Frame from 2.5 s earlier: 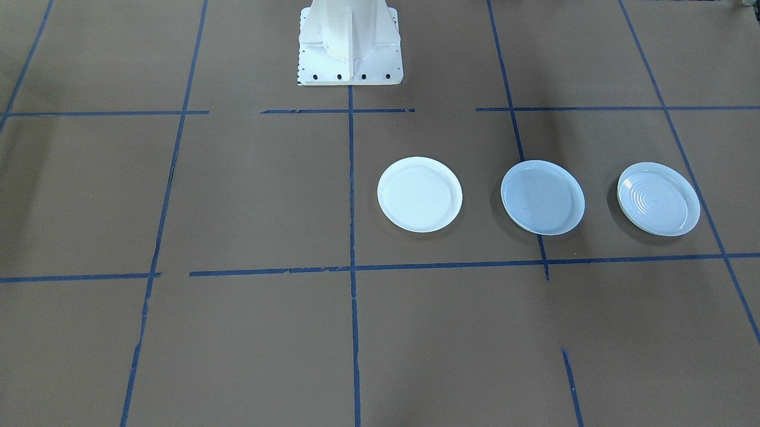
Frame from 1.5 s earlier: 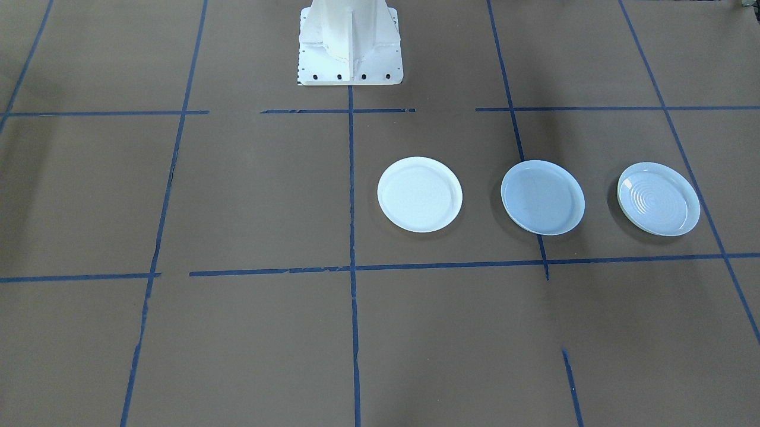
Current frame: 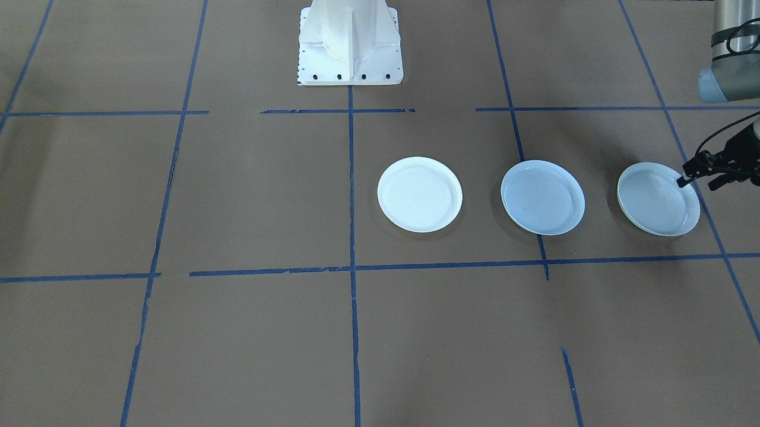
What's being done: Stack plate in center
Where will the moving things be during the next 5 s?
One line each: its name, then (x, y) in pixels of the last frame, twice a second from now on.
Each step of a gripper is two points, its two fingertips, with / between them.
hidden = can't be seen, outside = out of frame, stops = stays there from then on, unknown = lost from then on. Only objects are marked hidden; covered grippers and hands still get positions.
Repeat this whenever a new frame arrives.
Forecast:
light blue plate: (658, 199) (658, 199) (650, 190) (637, 175) (640, 171) (608, 181) (571, 193) (548, 199) stops
gripper: (679, 184)/(710, 187) (679, 186)/(700, 190) (676, 182)/(688, 186) (671, 174)/(676, 177) (675, 170)/(680, 172) (642, 177)/(647, 179) (604, 185)/(609, 187) (583, 188)/(588, 190) (583, 185)/(590, 187) (557, 177)/(581, 181) (495, 184)/(522, 186)

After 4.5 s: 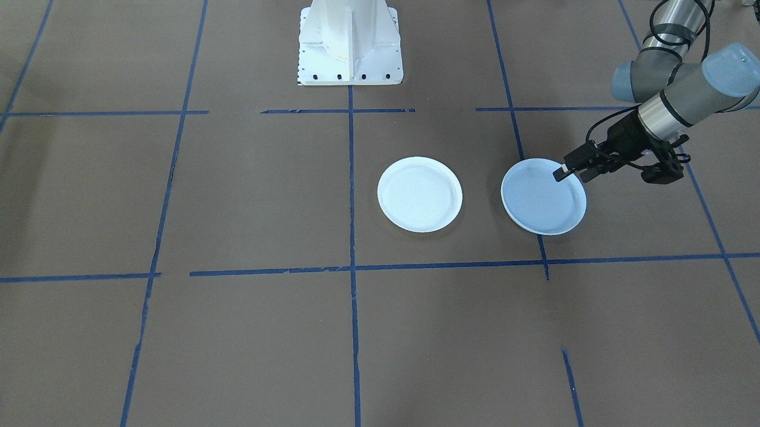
white plate: (419, 195) (419, 195) (419, 195) (418, 195) (417, 195) (417, 191) (425, 186) (464, 180) (516, 176) (550, 176) (561, 184)
gripper: (556, 177)/(581, 180) (492, 184)/(519, 186) (452, 189)/(477, 190) (453, 191)/(470, 192) (454, 192)/(463, 194) (453, 186)/(459, 187) (462, 179)/(466, 181) (502, 175)/(506, 178) (554, 174)/(559, 175) (587, 173)/(592, 175) (597, 179)/(602, 181)

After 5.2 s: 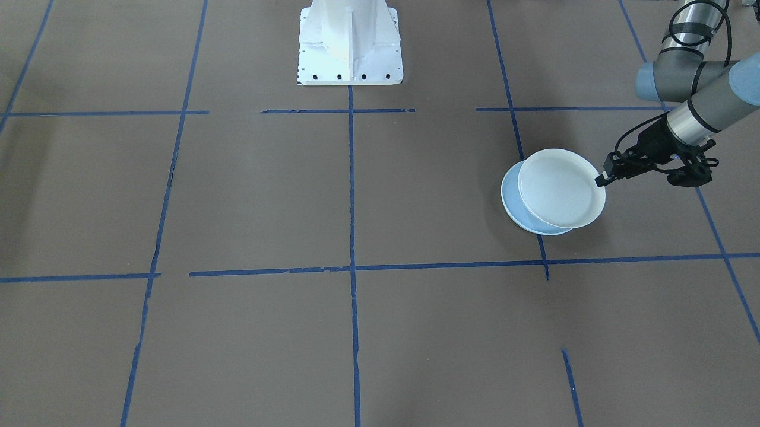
white plate: (562, 189) (553, 192) (544, 195) stops
gripper: (597, 183)/(603, 184) (592, 183)/(605, 185) (588, 183)/(608, 186) (620, 180)/(647, 185) (662, 177)/(696, 184) (690, 176)/(728, 183) outside outside outside outside outside

